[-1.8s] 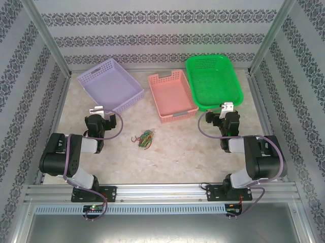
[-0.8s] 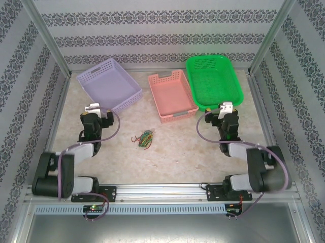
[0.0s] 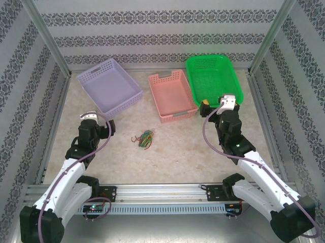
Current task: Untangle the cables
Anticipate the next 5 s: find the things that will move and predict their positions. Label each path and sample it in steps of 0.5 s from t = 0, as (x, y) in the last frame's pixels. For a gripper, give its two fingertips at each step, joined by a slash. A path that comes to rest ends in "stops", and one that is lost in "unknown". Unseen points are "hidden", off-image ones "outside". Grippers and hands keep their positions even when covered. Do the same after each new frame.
multicolored cable bundle: (146, 139) (146, 139) (146, 139) (146, 139) hidden hidden hidden (160, 134) (160, 135) (161, 136) (168, 135)
red cable: (144, 140) (144, 140) (144, 140) (144, 140) hidden hidden hidden (161, 136) (162, 137) (162, 138) (169, 135)
robot's left gripper: (91, 125)/(110, 121) (120, 115)/(134, 111) (142, 137)/(152, 139) (141, 139)/(150, 142) (146, 142)/(149, 144) (158, 139)/(159, 140) (163, 140)/(164, 140) (161, 139)/(162, 139) (163, 139)/(164, 139) (164, 140)/(165, 140) (164, 135)/(165, 135)
robot's right gripper: (207, 101)/(227, 102) (180, 115)/(191, 116) (170, 134)/(180, 135) (177, 134)/(186, 136) (176, 135)/(186, 137) (174, 135)/(183, 137) (166, 129)/(174, 133) (164, 128)/(171, 134) (167, 125)/(172, 134) (163, 128)/(169, 135) (171, 126)/(171, 126)

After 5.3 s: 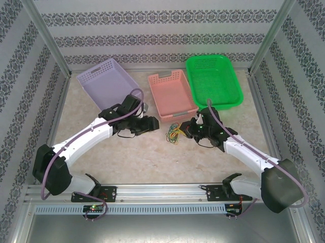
multicolored cable bundle: (174, 133) (172, 133) (168, 134) (167, 134) (173, 131) (158, 135) (148, 138) stops
red cable: (173, 133) (171, 133) (167, 134) (166, 134) (168, 131) (153, 138) (145, 143) (145, 143) (146, 144) stops
robot's left gripper: (149, 130)/(158, 128) (152, 141)/(158, 131) (160, 138)/(163, 130) (162, 137)/(162, 136) (147, 131)/(147, 131) (127, 139)/(127, 139) (127, 138)/(127, 138) (127, 139)/(127, 139) stops
robot's right gripper: (179, 129)/(179, 129) (177, 127)/(177, 128) (173, 129)/(173, 129) (171, 129)/(171, 129) (181, 127)/(181, 128) (192, 127)/(192, 127) (166, 141)/(170, 141) (148, 138)/(155, 136) (145, 143)/(150, 142) (145, 148)/(152, 148) (147, 146)/(154, 147)

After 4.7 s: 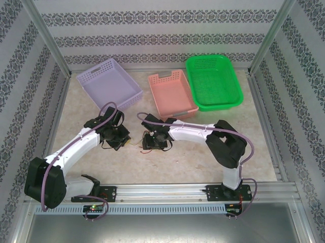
multicolored cable bundle: (148, 139) (148, 139) (147, 140) (140, 142) (143, 141) stops
red cable: (147, 146) (147, 147) (155, 140) (187, 130) (181, 128) (167, 124) (156, 121) (155, 122) (152, 134) (155, 131) (156, 119)
robot's left gripper: (128, 141)/(128, 141) (128, 141)/(128, 141) (124, 141)/(124, 141) (115, 140)/(115, 140) (119, 139)/(127, 131) (136, 124)/(142, 111) (151, 122)/(155, 111) (151, 120)/(154, 114) (146, 107)/(146, 107) (144, 89)/(145, 88) (146, 116)/(154, 106)
robot's right gripper: (146, 148)/(154, 148) (147, 148)/(152, 148) (157, 143)/(157, 143) (194, 132)/(194, 132) (186, 135)/(187, 136) (172, 125)/(172, 125) (159, 122)/(159, 122) (158, 124)/(158, 124) (158, 132)/(158, 131) (156, 139)/(156, 139) (160, 119)/(160, 119)

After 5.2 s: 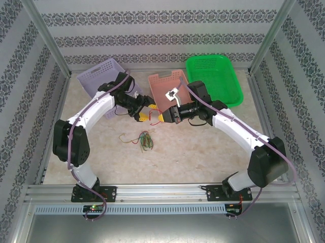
red cable: (155, 116) (157, 115) (157, 115) (158, 115) (159, 111) (160, 111) (159, 110) (164, 106) (189, 93) (214, 79) (212, 75)
robot's left gripper: (149, 118)/(156, 109) (153, 115)/(154, 114) (152, 116)/(156, 110) (154, 116)/(158, 110) (154, 118)/(156, 116) (147, 105)/(147, 105) (152, 90)/(152, 90) (142, 90)/(150, 79) (137, 97)/(148, 85) (142, 118)/(153, 108) (135, 135)/(146, 127)
robot's right gripper: (159, 119)/(159, 119) (160, 117)/(160, 117) (160, 118)/(160, 118) (161, 118)/(161, 118) (162, 114)/(162, 114) (161, 124)/(161, 123) (152, 132)/(152, 132) (168, 116)/(168, 116) (202, 85)/(202, 86) (213, 71)/(218, 74) (194, 95)/(201, 97)

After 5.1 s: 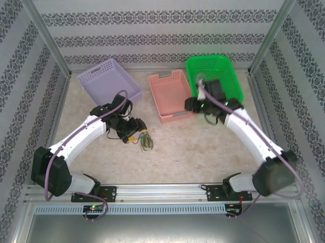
multicolored cable bundle: (145, 140) (145, 140) (145, 141) (145, 141) (150, 139) (157, 137) (160, 136) (160, 135) (155, 132) (152, 128) (153, 127)
robot's left gripper: (135, 138)/(145, 131) (140, 149)/(148, 145) (143, 144)/(151, 141) (148, 143)/(157, 139) (149, 146)/(149, 146) (162, 143)/(163, 143) (162, 144)/(163, 144) (162, 144)/(163, 144) (158, 136)/(158, 136) (154, 132)/(154, 131) (156, 135)/(156, 135)
robot's right gripper: (188, 104)/(194, 105) (164, 149)/(169, 148) (161, 146)/(165, 146) (166, 143)/(170, 143) (168, 143)/(172, 143) (165, 135)/(169, 136) (166, 131)/(171, 133) (165, 131)/(166, 132) (171, 128)/(171, 128) (175, 128)/(175, 128) (159, 118)/(166, 124)

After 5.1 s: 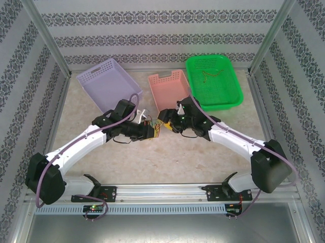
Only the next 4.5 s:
multicolored cable bundle: (154, 128) (155, 129) (157, 131) (160, 133) (159, 137) (159, 139) (161, 140) (157, 140) (155, 140) (154, 137)
robot's left gripper: (155, 136)/(156, 136) (153, 140)/(154, 140) (154, 137)/(155, 137) (144, 135)/(155, 129) (146, 140)/(156, 131) (152, 140)/(159, 134) (156, 136)/(156, 136) (153, 135)/(153, 135) (151, 134)/(151, 134) (151, 129)/(151, 129)
robot's right gripper: (158, 118)/(164, 124) (158, 123)/(159, 124) (161, 119)/(161, 119) (164, 119)/(164, 120) (163, 124)/(163, 124) (161, 125)/(162, 125) (162, 125)/(163, 125) (161, 130)/(167, 133) (159, 134)/(166, 139) (155, 127)/(162, 136)

